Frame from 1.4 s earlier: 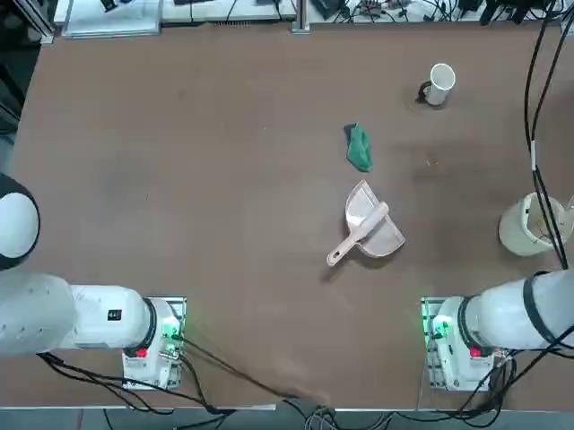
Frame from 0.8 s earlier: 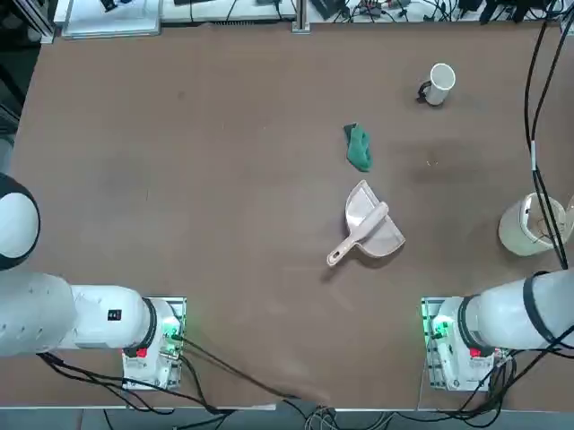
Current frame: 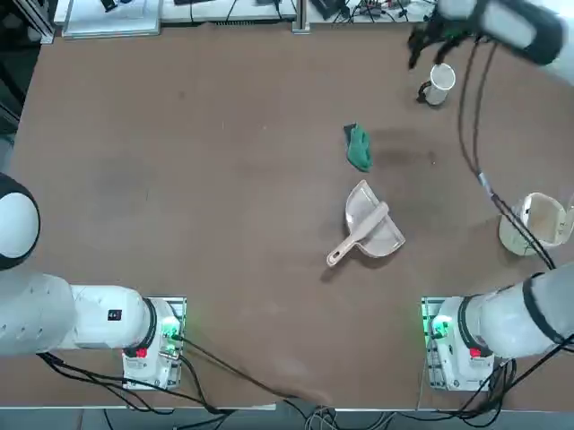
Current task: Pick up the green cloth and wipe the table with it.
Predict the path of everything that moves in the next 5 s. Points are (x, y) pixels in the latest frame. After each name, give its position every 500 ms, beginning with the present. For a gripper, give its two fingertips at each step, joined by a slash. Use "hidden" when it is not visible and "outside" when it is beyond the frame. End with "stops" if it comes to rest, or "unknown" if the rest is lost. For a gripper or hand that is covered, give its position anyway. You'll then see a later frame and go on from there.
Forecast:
green cloth: (358, 147) (358, 147) (358, 147) (358, 148) (371, 146) (411, 145) (456, 149) (453, 157) (424, 157) (414, 158) (439, 162)
right gripper: (411, 68)/(438, 64) (387, 98)/(409, 95) (363, 128)/(381, 127) (352, 143)/(364, 143) (371, 133)/(378, 134) (417, 124)/(422, 125) (460, 129)/(465, 131) (445, 145)/(449, 147) (407, 150)/(412, 151) (398, 153)/(403, 153) (427, 156)/(432, 156)

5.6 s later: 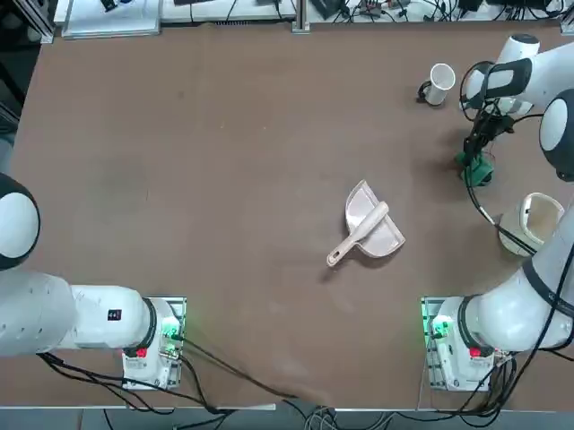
green cloth: (475, 168) (450, 164) (406, 162) (382, 142) (368, 132) (358, 135) (359, 139) stops
right gripper: (465, 161)/(470, 162) (434, 157)/(439, 158) (388, 153)/(393, 153) (373, 123)/(378, 123) (366, 112)/(370, 112) (359, 119)/(364, 119) (361, 130)/(366, 129) (371, 108)/(390, 108) (391, 76)/(416, 74) (424, 47)/(451, 45) (453, 24)/(483, 22)

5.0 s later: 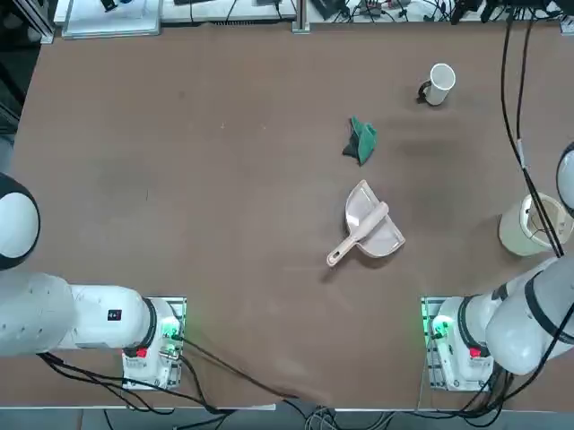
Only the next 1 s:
right gripper: (453, 24)/(483, 22) (462, 31)/(494, 29) (472, 39)/(504, 35)

